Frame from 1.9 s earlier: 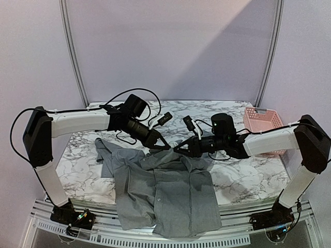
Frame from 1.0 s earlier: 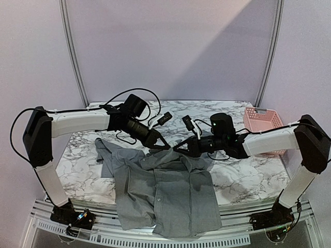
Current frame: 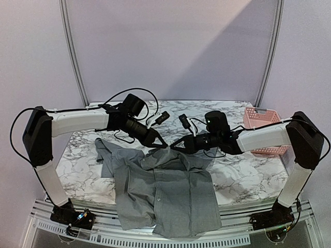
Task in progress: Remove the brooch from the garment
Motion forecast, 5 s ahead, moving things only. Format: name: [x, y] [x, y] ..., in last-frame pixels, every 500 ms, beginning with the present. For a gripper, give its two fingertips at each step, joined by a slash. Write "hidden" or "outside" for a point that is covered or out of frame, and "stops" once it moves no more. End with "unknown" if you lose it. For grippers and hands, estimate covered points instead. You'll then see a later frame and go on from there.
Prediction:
robot's left gripper: [166, 146]/[167, 147] [166, 147]/[166, 147] [166, 148]/[166, 148] [166, 148]/[166, 149] [167, 149]/[167, 149] [167, 149]/[168, 149] [168, 149]/[168, 149] [168, 149]/[168, 149] [166, 145]/[170, 147] [164, 143]/[169, 147] [166, 149]/[171, 153]
robot's right gripper: [172, 147]/[172, 146] [171, 147]/[172, 147] [171, 148]/[172, 147] [170, 148]/[172, 148] [172, 142]/[175, 141] [176, 140]/[179, 138] [175, 145]/[178, 143] [175, 146]/[176, 146] [176, 145]/[176, 145] [179, 142]/[179, 142] [178, 141]/[179, 141]

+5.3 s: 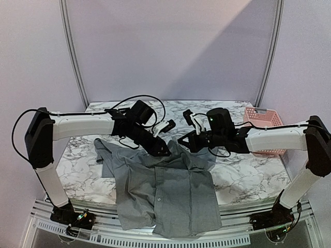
round brooch: [174, 141] [174, 141] [178, 144] [184, 144] [197, 133] [186, 128] [177, 136] [176, 141] [175, 141] [175, 139] [175, 132]
robot's left gripper: [166, 152]/[170, 155] [168, 155]/[168, 155] [167, 154]/[168, 154] [167, 153]/[167, 154] [159, 140]/[166, 147] [148, 112]/[160, 120] [163, 130]/[167, 135] [169, 140]/[171, 142] [170, 142]/[171, 143] [172, 142]/[172, 142] [170, 131]/[170, 131]
robot's right gripper: [178, 141]/[178, 141] [178, 142]/[178, 142] [181, 145]/[181, 145] [187, 145]/[187, 145] [201, 132]/[201, 132] [189, 129]/[189, 129] [182, 136]/[182, 136] [181, 138]/[181, 138] [179, 140]/[179, 140] [179, 140]/[179, 140] [184, 131]/[185, 128]

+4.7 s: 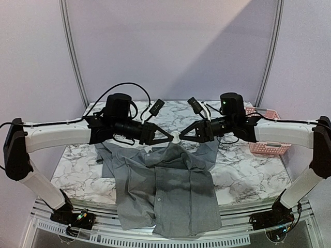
round brooch: [176, 137] [175, 130] [175, 123] [175, 124] [175, 124] [173, 124] [172, 124] [170, 124] stops
robot's left gripper: [172, 139]/[172, 139] [170, 127]/[170, 127] [171, 125]/[171, 125] [171, 126]/[171, 126] [171, 127]/[171, 127] [170, 127]/[170, 127] [169, 127]/[169, 127] [167, 127]/[167, 127] stops
robot's right gripper: [180, 138]/[179, 136] [183, 131]/[184, 128] [178, 133]/[180, 130] [176, 131]/[177, 128] [175, 128]/[176, 126] [174, 127]/[175, 126] [173, 126]/[173, 126] [170, 126]/[171, 126] stops

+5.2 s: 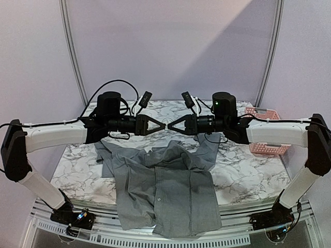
round brooch: [168, 124] [168, 124] [168, 124] [168, 125] [168, 125] [169, 126] [165, 124] [163, 125] [141, 118] hidden hidden
robot's left gripper: [165, 127]/[165, 127] [165, 127]/[165, 127] [165, 127]/[165, 127] [165, 127]/[165, 127] [164, 127]/[165, 127] [165, 128]/[165, 128] [163, 126]/[163, 126] [160, 127]/[160, 127] [140, 121]/[140, 121] [123, 117]/[123, 118] [124, 117]/[124, 118]
robot's right gripper: [169, 126]/[170, 126] [170, 125]/[170, 126] [170, 126]/[171, 126] [171, 126]/[171, 126] [171, 127]/[171, 127] [172, 127]/[172, 127] [177, 124]/[178, 124] [181, 120]/[184, 119] [190, 114]/[196, 113] [214, 108]/[222, 109] [218, 113]/[227, 114]

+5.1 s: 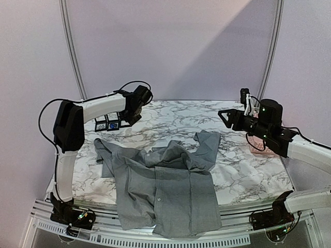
robot's left gripper: [125, 116]/[126, 116] [121, 113]/[121, 114] [121, 115]/[122, 116] [122, 118]/[123, 118] [122, 119]/[123, 120] [121, 119]/[124, 122] [121, 117]/[127, 124] [119, 111]/[131, 121] [117, 104]/[134, 111] [78, 108]/[95, 103] [63, 125]/[80, 119]
robot's right gripper: [219, 113]/[227, 114] [219, 112]/[227, 114] [219, 112]/[227, 114] [219, 112]/[227, 115] [219, 112]/[227, 115] [219, 113]/[227, 115] [218, 114]/[226, 116] [218, 114]/[226, 116] [217, 114]/[229, 117] [244, 108]/[256, 112] [255, 114]/[270, 117]

